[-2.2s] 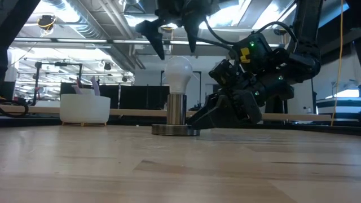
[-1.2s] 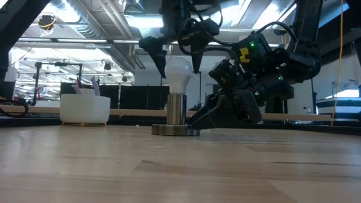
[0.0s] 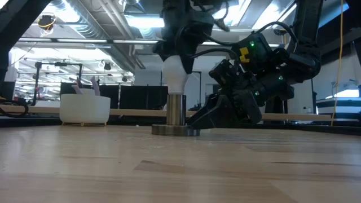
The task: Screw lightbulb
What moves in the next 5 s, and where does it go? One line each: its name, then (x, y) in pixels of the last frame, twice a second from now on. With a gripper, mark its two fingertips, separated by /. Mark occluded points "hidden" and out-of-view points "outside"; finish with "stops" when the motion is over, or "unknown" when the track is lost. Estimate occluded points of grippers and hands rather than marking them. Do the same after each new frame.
robot's left gripper: (175, 80)/(186, 75) (191, 78)/(181, 76) (190, 78)/(184, 75) (183, 78)/(175, 76) (184, 68)/(177, 65) (171, 44)/(177, 32) (152, 46)/(163, 44) (167, 55)/(189, 46) (176, 66)/(200, 57) (170, 72)/(194, 66) (169, 77)/(192, 74)

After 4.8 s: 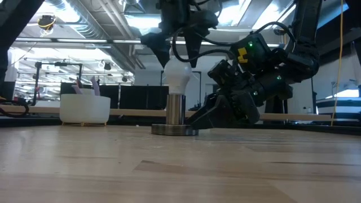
robot's left gripper: (170, 74)/(193, 69) (169, 77)/(191, 74) (176, 77)/(184, 74) (188, 75)/(169, 76) (192, 74)/(167, 76) (193, 74)/(168, 76) (194, 73)/(170, 75) (188, 76)/(165, 75) (184, 76)/(163, 73) (190, 73)/(163, 68) (198, 71)/(176, 67)

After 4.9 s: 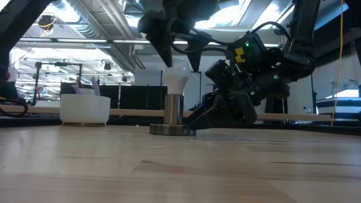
robot's left gripper: (196, 72)/(171, 67) (202, 70)/(184, 66) (170, 45)/(187, 35) (170, 47)/(194, 37) (163, 54)/(192, 49) (164, 60)/(193, 56) (164, 56)/(192, 51) (163, 58)/(193, 54) (165, 66)/(193, 63) (163, 78)/(192, 78) (167, 77)/(187, 77)
robot's right gripper: (188, 129)/(183, 126) (188, 130)/(184, 127) (188, 130)/(184, 127) (188, 131)/(184, 127) (183, 127)/(184, 126) (182, 125)/(182, 125) (179, 110)/(182, 110) (176, 123)/(180, 121) (177, 125)/(181, 122) stops

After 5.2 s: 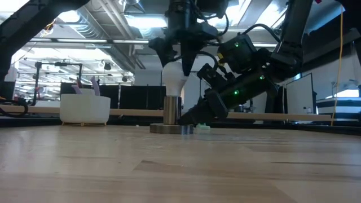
robot's left gripper: (170, 77)/(185, 76) (180, 78)/(173, 76) (193, 77)/(173, 76) (193, 68)/(180, 66) (170, 35)/(179, 27) (181, 19)/(196, 4) (162, 53)/(184, 49) (171, 70)/(193, 66) (167, 79)/(189, 75) (172, 78)/(184, 75) (183, 77)/(171, 76)

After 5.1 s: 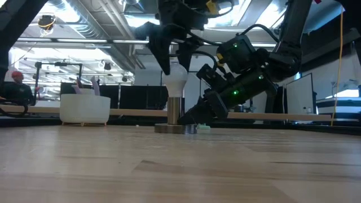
robot's left gripper: (185, 77)/(170, 77) (187, 76)/(168, 77) (189, 76)/(171, 76) (189, 76)/(172, 76) (183, 77)/(168, 77) (181, 77)/(168, 76) (181, 77)/(169, 76) (179, 78)/(166, 76) (168, 66)/(172, 58) (170, 60)/(177, 51) (165, 60)/(189, 47)

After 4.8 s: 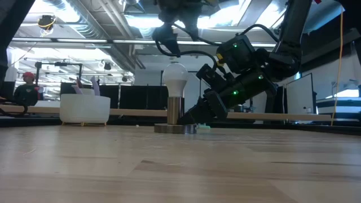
robot's left gripper: (180, 57)/(196, 43) (163, 65)/(189, 58) (163, 77)/(190, 73) (166, 80)/(185, 77) (176, 79)/(177, 76) (186, 78)/(171, 78) (187, 77)/(172, 77) (188, 77)/(172, 77) (188, 79)/(170, 77) (184, 80)/(170, 76) (178, 65)/(168, 60)

